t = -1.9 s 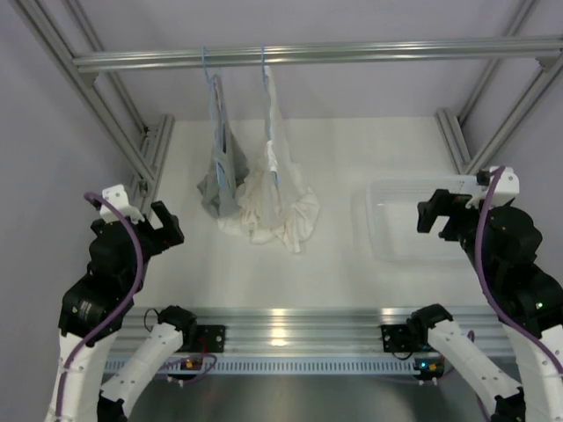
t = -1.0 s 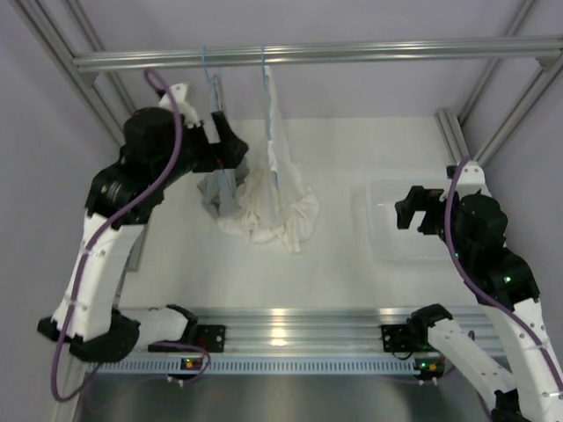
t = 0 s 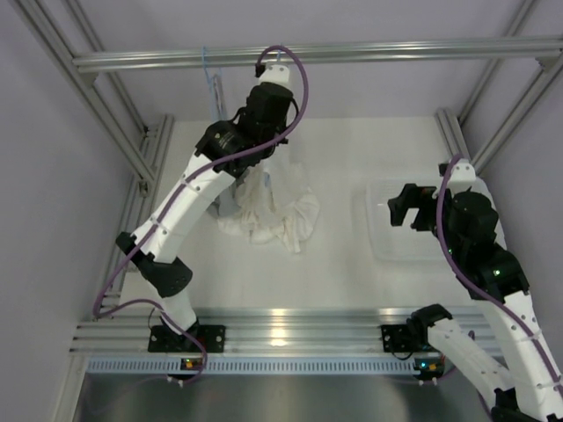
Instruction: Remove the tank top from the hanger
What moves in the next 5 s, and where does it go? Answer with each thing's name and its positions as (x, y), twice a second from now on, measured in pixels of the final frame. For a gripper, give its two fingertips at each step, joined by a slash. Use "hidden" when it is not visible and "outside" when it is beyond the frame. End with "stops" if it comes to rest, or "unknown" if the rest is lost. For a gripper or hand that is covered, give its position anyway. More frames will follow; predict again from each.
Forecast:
white tank top: (274, 192) (274, 191) (274, 193) (274, 209) (278, 226) stops
light blue wire hanger: (277, 120) (277, 115) (270, 126) (268, 168) (278, 197) (279, 199) (279, 198) (280, 197) (280, 194) (280, 198) (276, 183)
robot's left gripper: (272, 125)/(272, 125) (275, 122)/(275, 122) (262, 125)/(262, 125) (258, 176)/(258, 176) (260, 216)/(261, 217) (264, 219)/(264, 219) (266, 216)/(266, 217) (266, 217)/(266, 217) (264, 212)/(264, 213) (263, 218)/(263, 218) (257, 210)/(257, 210)
robot's right gripper: (390, 200)/(426, 199) (389, 201)/(424, 200) (389, 200)/(425, 199) (361, 198)/(389, 189) (335, 164)/(354, 153) (333, 162)/(345, 154) (328, 169)/(340, 160) (329, 164)/(331, 162) (336, 158)/(337, 157) (354, 148)/(354, 148) (355, 150)/(355, 150)

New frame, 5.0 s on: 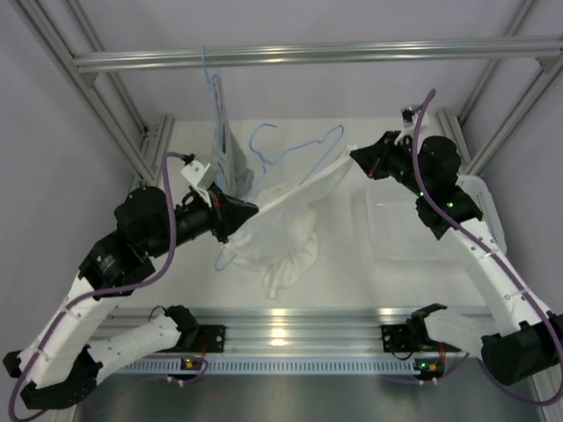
white tank top: (281, 225) (274, 237) (271, 238) (272, 245) (273, 240) (277, 242) stops
light blue wire hanger: (276, 182) (288, 142) (282, 112) (289, 104) (235, 94) (239, 150) (253, 132) (275, 122) (271, 118) stops
robot's left gripper: (256, 207)/(257, 207) (272, 175)/(272, 175) (267, 158)/(267, 158) (280, 147)/(280, 147) (235, 125)/(235, 125) (232, 178)/(233, 178) (257, 141)/(257, 141) (273, 131)/(273, 131) (268, 124)/(268, 124) (266, 131)/(275, 131) (236, 163)/(271, 164)
robot's right gripper: (352, 152)/(352, 152) (321, 187)/(321, 186) (309, 198)/(309, 198) (298, 209)/(298, 208) (328, 189)/(328, 189) (326, 198)/(329, 197) (316, 208)/(341, 199) (326, 203)/(354, 193) (329, 204)/(359, 195) (328, 210)/(357, 199) (308, 229)/(333, 215)

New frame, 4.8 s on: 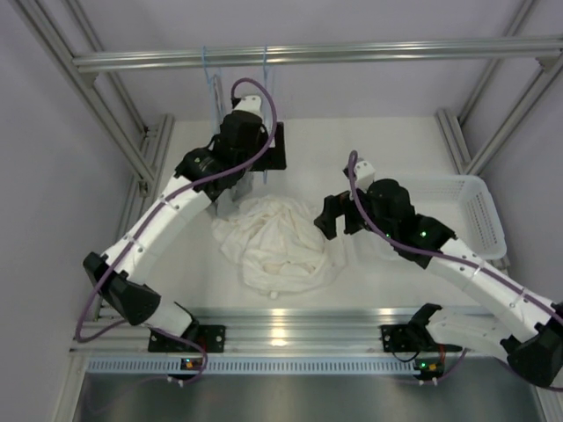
white tank top: (279, 244) (279, 244) (279, 244) (272, 248) (292, 227) (362, 169) (416, 165) (424, 208) (421, 223) stops
robot's left gripper: (249, 155)/(283, 155) (196, 205)/(228, 210) (177, 228)/(209, 235) (174, 227)/(206, 233) (170, 227)/(202, 233) (164, 228)/(196, 232) (162, 229)/(194, 233) stops
robot's right gripper: (316, 220)/(343, 207) (287, 245)/(312, 229) (280, 253)/(304, 235) (276, 260)/(278, 258) (299, 221)/(300, 220) (381, 142)/(383, 142) (445, 131)/(447, 131) (443, 179)/(445, 179) (429, 208)/(430, 208) (430, 202)/(432, 202) (413, 193)/(445, 205)

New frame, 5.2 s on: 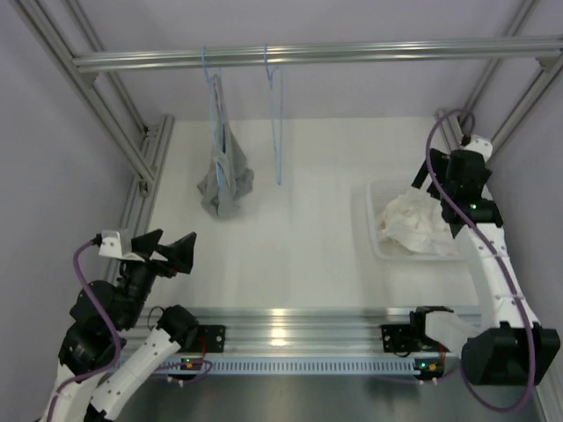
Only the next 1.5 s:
light blue wire hanger: (276, 116) (263, 116) (274, 116) (269, 116)
robot's left gripper: (161, 229)/(193, 232) (150, 227)/(184, 217) (141, 234)/(175, 220) (148, 233)/(182, 223)
robot's right gripper: (422, 176)/(456, 189) (406, 191)/(447, 190) (440, 220)/(485, 222) (435, 225)/(478, 226)

